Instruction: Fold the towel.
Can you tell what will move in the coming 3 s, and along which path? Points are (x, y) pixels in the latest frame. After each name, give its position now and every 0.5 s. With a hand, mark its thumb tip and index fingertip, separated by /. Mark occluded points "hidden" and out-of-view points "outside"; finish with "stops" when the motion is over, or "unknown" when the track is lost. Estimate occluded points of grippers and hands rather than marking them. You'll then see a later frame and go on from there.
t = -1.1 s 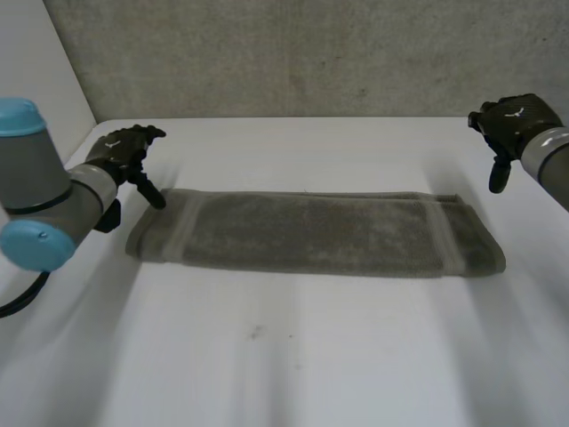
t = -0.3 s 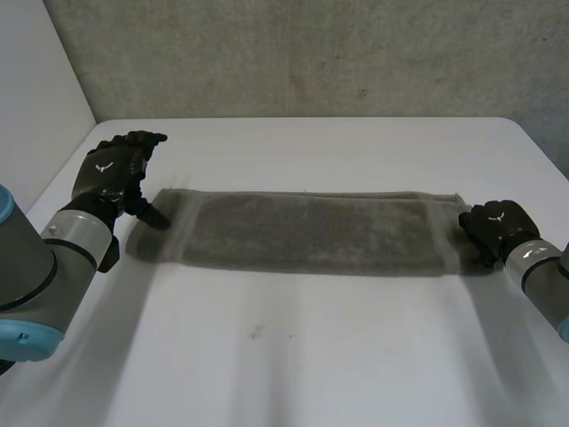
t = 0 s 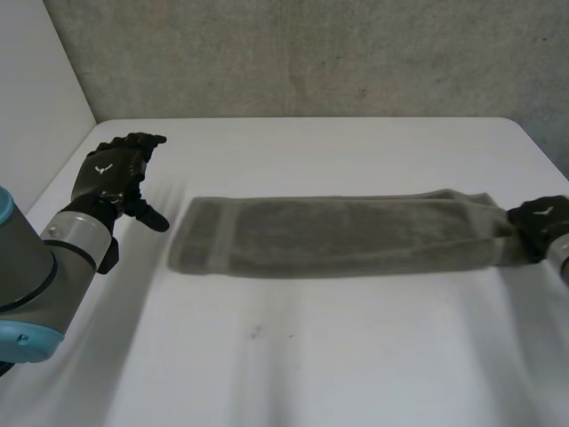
gray towel: (349, 235) (333, 237) (298, 237) (301, 241) (326, 246) (316, 247) (317, 258)
left robot hand: (165, 227)/(165, 139) (163, 226)/(163, 139) (164, 229)/(165, 141) (168, 232)/(169, 144) (172, 215)/(172, 123) (205, 170)/(202, 63) (282, 264)/(292, 179)
right robot hand: (530, 258)/(510, 218) (355, 236)/(336, 211) (286, 266)/(262, 231) (391, 286)/(362, 230) (408, 278)/(384, 236) (306, 269)/(286, 226) (362, 269)/(337, 200)

